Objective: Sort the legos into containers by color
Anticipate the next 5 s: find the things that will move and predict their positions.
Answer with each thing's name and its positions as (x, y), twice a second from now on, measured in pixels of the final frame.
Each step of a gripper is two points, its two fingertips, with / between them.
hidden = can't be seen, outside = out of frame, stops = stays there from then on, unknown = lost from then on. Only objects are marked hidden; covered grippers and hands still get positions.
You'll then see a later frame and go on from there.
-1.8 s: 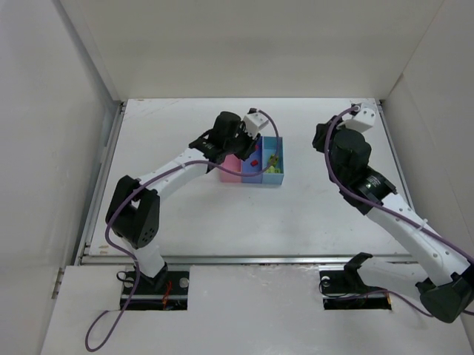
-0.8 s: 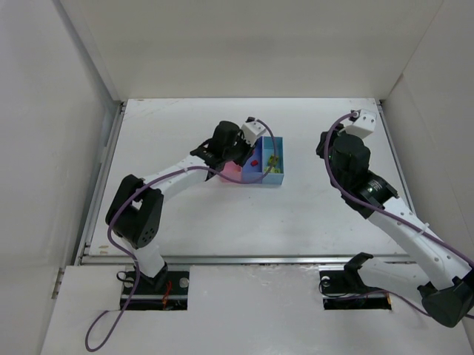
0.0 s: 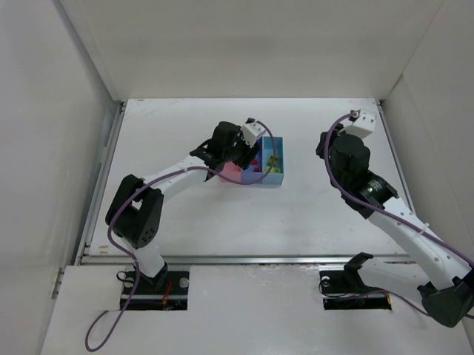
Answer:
orange lego brick: hidden hidden (315, 188) (311, 189) (311, 190) (312, 190) (312, 190) (311, 191) (306, 195) stops
orange lego brick: hidden hidden (315, 186) (312, 187) (312, 188) (313, 188) (313, 188) (312, 188) (307, 194) stops
robot's left gripper: (244, 148)/(254, 157) (262, 124)/(271, 138) (256, 141)/(265, 154) stops
robot's right gripper: (324, 132)/(328, 133) (312, 119)/(316, 120) (313, 176)/(316, 176) (307, 187)/(313, 188) (308, 185)/(315, 185) (308, 184)/(317, 185) (310, 182)/(317, 183) (308, 187)/(315, 188) (303, 192)/(309, 193) (302, 196)/(310, 198) (307, 179)/(316, 177)

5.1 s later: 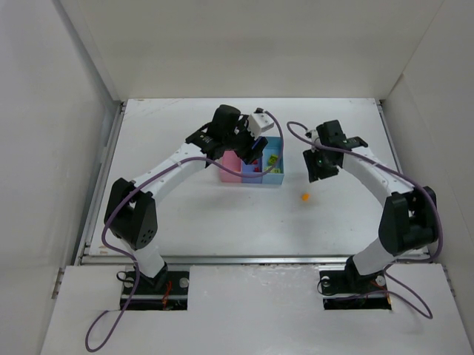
orange lego brick: (304, 197) (304, 198) (303, 198) (296, 200) (285, 206) (275, 213) (274, 214) hidden hidden hidden hidden
orange lego brick: (305, 196) (305, 196) (304, 197) (297, 198) (287, 205) (276, 211) (275, 212) hidden hidden hidden hidden
robot's left gripper: (253, 142)/(262, 155) (250, 139)/(260, 152) (247, 135)/(258, 148) (246, 134)/(257, 147) (243, 132)/(254, 145) (239, 131)/(250, 144) (240, 136)/(250, 150) (235, 133)/(245, 146) (233, 137)/(243, 150) (233, 135)/(244, 148) (238, 131)/(248, 144)
robot's right gripper: (310, 181)/(320, 178) (316, 195)/(325, 190) (309, 196)/(317, 191) (299, 196)/(308, 191) (289, 204)/(297, 200) (278, 204)/(286, 198) (271, 201)/(279, 194) (270, 218)/(278, 213) (272, 219)/(277, 216) (274, 217)/(276, 216) (276, 182)/(278, 180)

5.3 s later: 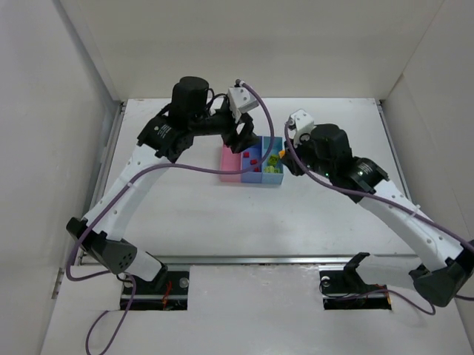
orange lego brick: (281, 154) (278, 160) (276, 164) (273, 165) (274, 164) (264, 155) hidden hidden hidden (230, 168) (230, 168)
orange lego brick: (283, 154) (281, 161) (278, 166) (276, 167) (277, 168) (282, 172) hidden hidden (260, 145) hidden hidden
robot's left gripper: (253, 120)/(261, 140) (273, 136)/(275, 161) (277, 152)/(273, 177) (278, 161)/(275, 176) (277, 165)/(276, 171) (269, 155)/(269, 161) (235, 145)/(238, 148) (228, 153)/(232, 156) (225, 149)/(236, 153) (189, 115)/(204, 115) (178, 125)/(193, 124)
robot's right gripper: (282, 158)/(284, 156) (281, 163)/(283, 160) (274, 169)/(275, 165) (273, 170)/(274, 166) (273, 170)/(275, 167) (280, 180)/(282, 177) (283, 168)/(285, 165) (272, 156)/(274, 153) (261, 150)/(263, 148) (234, 146)/(236, 144) (229, 154)/(239, 145)

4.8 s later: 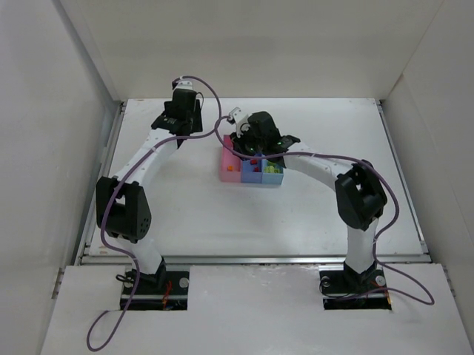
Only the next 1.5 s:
robot's right gripper: (233, 152)/(235, 149) (227, 148)/(240, 138) (332, 107)/(358, 112) (372, 133)/(400, 146)

